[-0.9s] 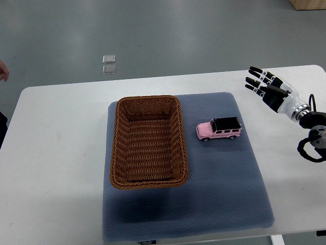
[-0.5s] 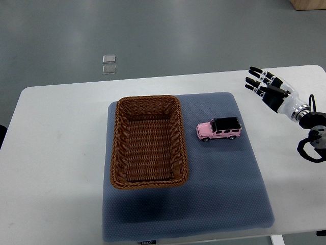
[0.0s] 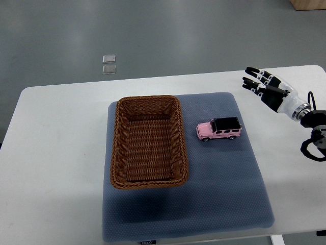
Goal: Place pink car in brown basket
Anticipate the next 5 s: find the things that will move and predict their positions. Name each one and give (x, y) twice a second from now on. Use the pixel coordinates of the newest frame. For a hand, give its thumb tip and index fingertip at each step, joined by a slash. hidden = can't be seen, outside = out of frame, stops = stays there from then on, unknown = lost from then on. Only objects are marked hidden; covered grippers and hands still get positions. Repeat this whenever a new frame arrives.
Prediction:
pink toy car: (219, 129) (219, 129) (219, 129) (219, 129) (220, 129) (221, 130) (221, 129) (221, 129) (218, 126) (213, 96) (168, 104)
five-fingered robot hand: (259, 89)/(246, 71) (249, 89)/(234, 68) (220, 96)/(213, 75) (227, 124)/(206, 107) (222, 130)/(204, 115) (219, 136)/(203, 121) (222, 139)/(204, 124) (221, 138)/(206, 123) (221, 135)/(208, 119) (220, 104)/(204, 88) (178, 111)/(159, 95)

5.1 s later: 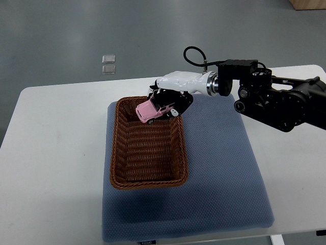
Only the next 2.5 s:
pink toy car: (157, 108) (148, 130) (143, 148) (142, 152) stops
five-fingered robot hand: (168, 115)/(149, 98) (158, 136)/(139, 121) (162, 131)/(142, 115) (193, 112)/(179, 96) (231, 91)/(224, 73) (253, 78)/(251, 60)

